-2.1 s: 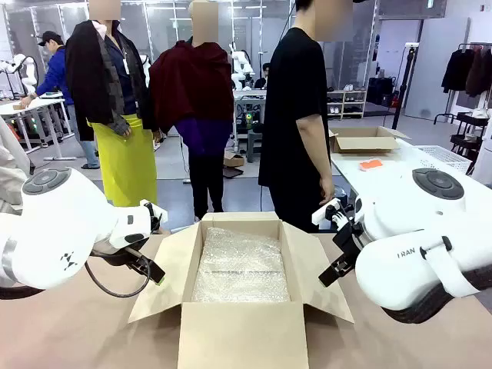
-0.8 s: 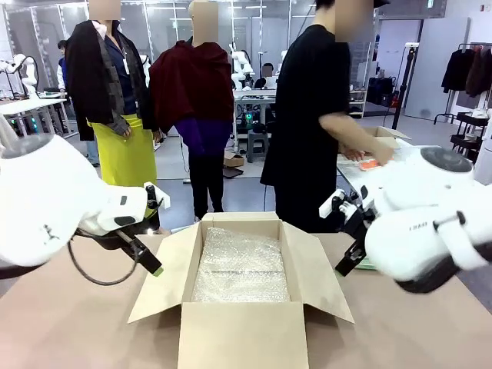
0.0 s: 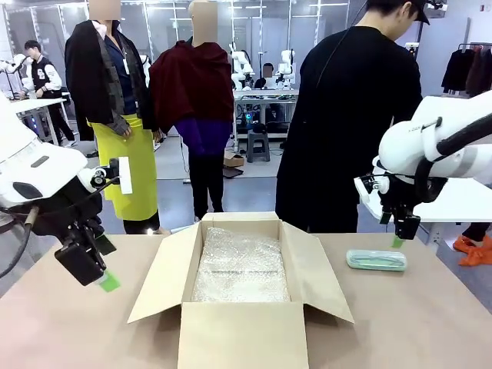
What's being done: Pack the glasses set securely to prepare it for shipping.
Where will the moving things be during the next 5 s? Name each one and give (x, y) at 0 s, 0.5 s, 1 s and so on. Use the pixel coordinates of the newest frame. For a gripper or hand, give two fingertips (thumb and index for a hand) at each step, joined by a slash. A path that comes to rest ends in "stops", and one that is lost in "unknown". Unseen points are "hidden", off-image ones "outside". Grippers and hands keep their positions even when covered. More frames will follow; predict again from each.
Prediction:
green glasses case: (376, 260) (376, 260) (376, 260) (376, 260) (376, 260) (371, 254) (353, 228) (323, 210) (249, 228) (249, 238) (248, 247)
hand on the left: outside outside (369, 131)/(366, 140) (363, 127)/(361, 136) (364, 127)/(366, 135) (354, 136)/(354, 145) outside outside outside outside outside
robot's right gripper: (384, 226)/(394, 247) (383, 225)/(393, 246) (373, 242)/(383, 260) (372, 251)/(381, 268) (371, 261)/(379, 276) (371, 262)/(376, 271) (368, 235)/(374, 246) (316, 209)/(321, 220) (249, 229)/(249, 240) (245, 241)/(245, 253) (248, 238)/(248, 252)

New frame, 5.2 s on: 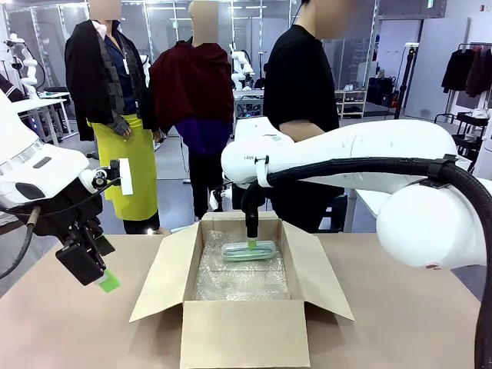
pink glasses case: hidden hidden hidden (366, 154) hidden (365, 152) (364, 152) (362, 154) (362, 168) (372, 211) (382, 254)
hand on the left: outside outside outside (368, 152)/(368, 161) outside (366, 153)/(367, 162) (365, 152)/(366, 161) (363, 154)/(364, 163) (362, 166)/(363, 176) (367, 204)/(371, 217) (372, 243)/(379, 258)
hand on the right: outside outside outside (367, 147)/(367, 155) outside (366, 146)/(367, 154) (366, 145)/(366, 153) (363, 147)/(363, 155) (359, 154)/(359, 161) (357, 160)/(353, 167) (355, 165)/(348, 173)
robot's left gripper: (114, 287)/(113, 254) (114, 287)/(113, 254) (114, 287)/(113, 254) (122, 272)/(115, 247) (125, 250)/(115, 234) (119, 246)/(107, 231) stops
robot's right gripper: (250, 232)/(250, 247) (250, 236)/(250, 251) (250, 236)/(250, 251) (257, 212)/(252, 225) (313, 197)/(303, 210) (386, 212)/(368, 224) (435, 218)/(405, 224) stops

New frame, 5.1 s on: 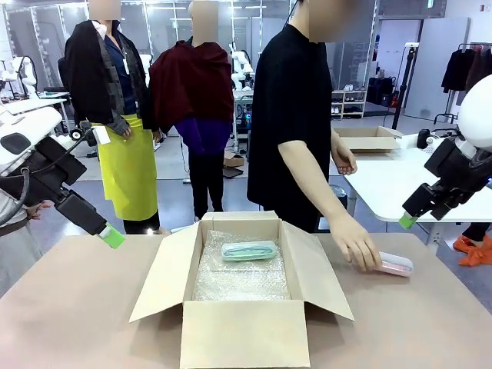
hand on the left: (373, 251)/(381, 266) (380, 231)/(387, 246) (317, 209)/(306, 216) (358, 194)/(357, 202) (374, 190)/(386, 198) (364, 180)/(363, 190) (359, 167)/(360, 177) (376, 167)/(379, 177) (386, 168)/(390, 176) outside outside
hand on the right: (354, 166)/(347, 174) (351, 165)/(344, 171) (351, 155)/(345, 161) (348, 145)/(342, 152) outside (349, 155)/(346, 163) (351, 152)/(351, 159) (371, 144)/(369, 151) (390, 144)/(388, 151) (399, 149)/(400, 156) outside
robot's right gripper: (434, 219)/(404, 225) (434, 219)/(404, 225) (434, 219)/(404, 225) (435, 220)/(406, 229) (433, 216)/(407, 227) (413, 210)/(405, 230) (398, 220)/(403, 239) (381, 244)/(388, 262) (379, 263)/(385, 282) (378, 267)/(382, 280) (378, 264)/(381, 277)

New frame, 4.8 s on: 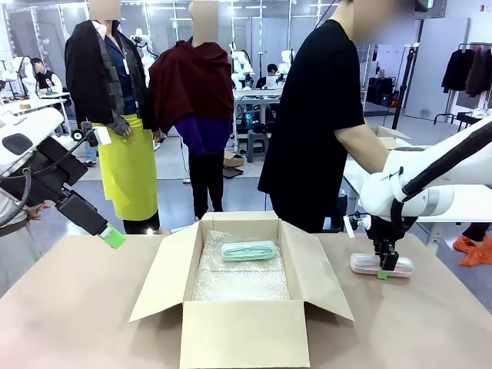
pink glasses case: (381, 265) (385, 244) (369, 213) (319, 214) (264, 229) (246, 254) (244, 274) (244, 281) stops
open brown cardboard box: (365, 140) (365, 140) (365, 140) (365, 140) (365, 140) hidden hidden hidden hidden hidden (382, 164)
clear bubble wrap sheet: (396, 160) (375, 173) (370, 177) (381, 171) (391, 163) (415, 95) (405, 92) (377, 94) hidden hidden hidden
hand on the left: outside outside (388, 180)/(392, 189) (399, 170)/(403, 176) (401, 160)/(403, 166) (411, 85)/(417, 86) (399, 82)/(403, 80) (371, 77)/(374, 75) outside outside outside
robot's right gripper: (378, 269)/(380, 277) (381, 249)/(383, 260) (373, 211)/(375, 220) (307, 217)/(309, 227) (264, 229)/(263, 240) (243, 255)/(242, 267) (244, 271)/(241, 288) (244, 266)/(241, 285) (244, 267)/(241, 285) (244, 267)/(241, 285) (246, 257)/(244, 276)

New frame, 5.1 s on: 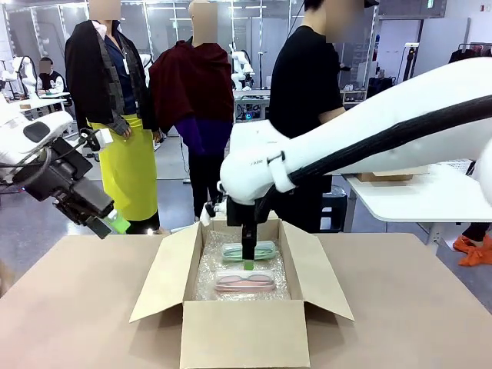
hand on the left: outside outside outside (373, 154)/(369, 162) (366, 160)/(361, 168) (359, 166)/(352, 174) (338, 199)/(326, 206) (334, 208)/(322, 215) (338, 207)/(327, 214) (335, 204)/(323, 212) (331, 203)/(319, 210)
robot's left gripper: (125, 232)/(110, 234) (119, 209)/(108, 236) (125, 214)/(117, 245) (138, 211)/(129, 243) (138, 213)/(129, 245) (134, 236)/(128, 266) (139, 245)/(136, 275) (151, 248)/(148, 278) (154, 250)/(152, 279) (159, 261)/(159, 270) (154, 261)/(154, 263)
robot's right gripper: (249, 251)/(247, 270) (284, 222)/(277, 241) (350, 222)/(337, 242) (392, 229)/(376, 248) (384, 229)/(369, 249) stops

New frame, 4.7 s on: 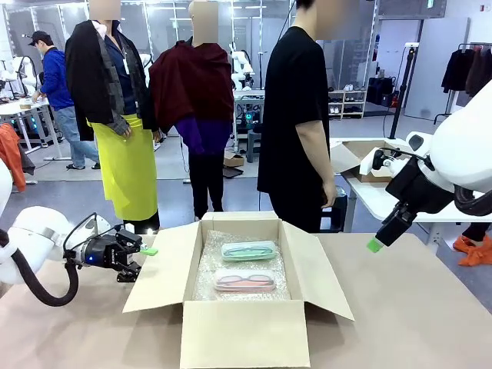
green glasses case: (248, 251) (248, 251) (248, 251) (248, 251) (198, 248) (160, 245) (148, 244) stops
pink glasses case: (244, 281) (244, 281) (244, 281) (244, 281) (190, 278) (149, 274) (137, 274) stops
cardboard box lined with bubble wrap: (241, 281) (241, 281) (241, 281) (241, 281) (181, 278) (137, 274) (123, 276) stops
open brown cardboard box: (377, 161) (377, 161) (377, 161) (377, 161) (377, 161) (377, 161) (376, 161) (371, 161) (358, 164) (340, 176) (319, 193)
clear bubble wrap sheet: hidden hidden hidden hidden hidden hidden hidden hidden (353, 165) (344, 175) (328, 190)
hand on the left: (334, 200)/(322, 208) (330, 204)/(318, 211) (331, 203)/(318, 210) (329, 204)/(317, 211) (329, 204)/(317, 211) (355, 182)/(347, 191) (376, 145)/(375, 153) (354, 155)/(354, 161) (346, 157)/(340, 164) (312, 164)/(303, 173) (262, 174)/(251, 187)
hand on the right: outside outside outside outside outside outside outside outside (356, 143)/(364, 148) (349, 155)/(359, 159) (337, 175)/(349, 176)
robot's left gripper: (157, 257)/(157, 272) (154, 260)/(154, 263) (154, 262)/(154, 263) (153, 261)/(153, 262) (102, 256)/(102, 257) (51, 251)/(51, 252) (35, 256)/(35, 257) (26, 243)/(31, 263) (7, 222)/(12, 248) outside/(5, 235) outside/(6, 235)

